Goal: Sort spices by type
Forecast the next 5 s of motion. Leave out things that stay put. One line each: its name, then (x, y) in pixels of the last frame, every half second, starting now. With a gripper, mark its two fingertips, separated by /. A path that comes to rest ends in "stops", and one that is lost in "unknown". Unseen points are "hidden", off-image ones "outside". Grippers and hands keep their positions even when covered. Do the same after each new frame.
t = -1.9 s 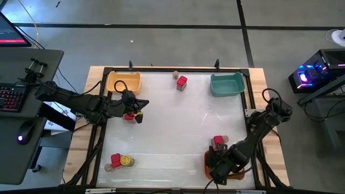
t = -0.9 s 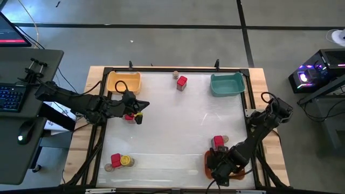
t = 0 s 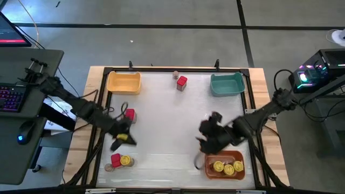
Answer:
yellow-lidded spice jar: (127, 161) (127, 161) (127, 161) (127, 161) (127, 161) (139, 154) (161, 142) (173, 135) (173, 133) stops
robot's left gripper: (136, 146)/(135, 147) (124, 167)/(124, 167) (123, 159)/(123, 159) (125, 160)/(125, 160) (125, 160)/(125, 160) (137, 149)/(137, 149) (162, 139)/(162, 139) (173, 130)/(173, 130) (149, 117)/(149, 117) (141, 122)/(141, 122) (143, 125)/(143, 125)
robot's right gripper: (196, 138)/(200, 125) (176, 111)/(176, 111) (175, 111)/(175, 111) (176, 112)/(176, 112) (176, 112)/(176, 112) (176, 112)/(176, 112) (180, 110)/(180, 110) (184, 112)/(184, 112) (179, 108)/(179, 106) (167, 127)/(167, 112) (172, 137)/(170, 124)

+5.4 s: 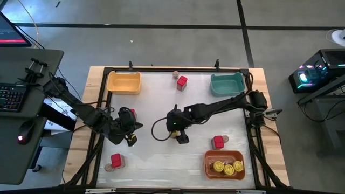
yellow-lidded spice jar: (173, 132) (184, 140) (195, 147) (205, 153) (211, 153) (218, 152) (217, 157) (217, 160) hidden hidden hidden
robot's left gripper: (143, 125)/(143, 125) (143, 124)/(143, 124) (144, 117)/(144, 117) (150, 112)/(150, 112) (154, 108)/(154, 108) stops
robot's right gripper: (174, 138)/(171, 125) (173, 135)/(172, 127) (181, 134)/(181, 125) (207, 158)/(209, 149) (217, 153)/(222, 145) (219, 153)/(223, 145) (217, 160)/(221, 152) (216, 162)/(221, 153) (213, 162)/(218, 154) (213, 160)/(220, 154) (214, 158)/(224, 156)

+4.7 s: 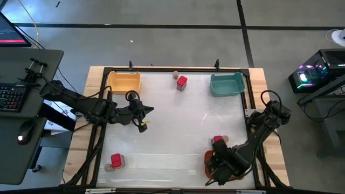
robot's left gripper: (154, 108)/(154, 108) (154, 109)/(154, 109) (154, 109)/(154, 109) (154, 109)/(154, 109) (155, 108)/(155, 108) (155, 107)/(155, 107) (156, 107)/(156, 107) (151, 114)/(151, 114) (149, 120)/(149, 120) (151, 117)/(151, 117) (151, 117)/(151, 117)
robot's right gripper: (213, 159)/(221, 155) (214, 159)/(223, 158) (211, 159)/(221, 158) (210, 159)/(219, 157) (211, 160)/(223, 158) (213, 160)/(224, 156) (213, 157)/(223, 150) (203, 135)/(212, 127) (226, 139)/(236, 132) (214, 142)/(225, 139) (211, 142)/(222, 139)

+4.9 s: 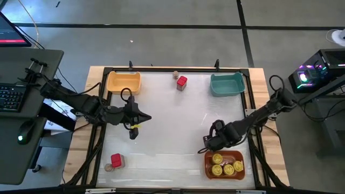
robot's left gripper: (151, 117)/(151, 117) (151, 117)/(151, 117) (148, 101)/(148, 101) (160, 90)/(160, 90) (161, 74)/(161, 74) (159, 65)/(159, 65) stops
robot's right gripper: (211, 141)/(222, 139) (210, 144)/(220, 141) (207, 121)/(214, 120) (225, 77)/(232, 77) (229, 79)/(236, 77) (228, 80)/(235, 80) (227, 81)/(236, 81) (225, 73)/(237, 73) (224, 81)/(225, 81) (226, 82)/(226, 82) (231, 83)/(231, 83)

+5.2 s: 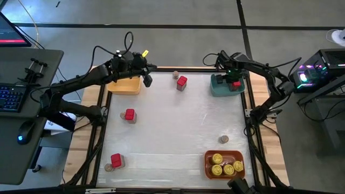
red-lidded spice jar: (182, 83) (182, 83) (182, 83) (182, 83) (182, 83) (182, 83) (182, 83) (183, 88) (192, 97) (206, 106) (213, 109)
robot's right gripper: (231, 82)/(231, 82) (220, 84)/(220, 84) (215, 87)/(215, 87) (208, 86)/(208, 86) (208, 77)/(208, 77) (180, 72)/(182, 72) (181, 78)/(181, 78) (183, 86)/(183, 86) (195, 99)/(195, 99) (211, 108)/(211, 108) (217, 101)/(218, 101)

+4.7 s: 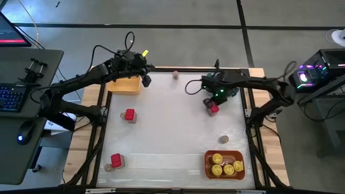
red-lidded spice jar: (213, 109) (213, 109) (213, 109) (213, 106) (215, 99) (227, 81) (224, 83) stops
robot's right gripper: (217, 105)/(217, 105) (214, 103)/(218, 102) (209, 109)/(218, 103) (209, 111)/(217, 105) (211, 99)/(217, 96) (222, 79)/(229, 77) (220, 82)/(227, 81) (220, 83)/(229, 81) (217, 79)/(227, 78) (218, 78)/(218, 78) (216, 82)/(216, 82)

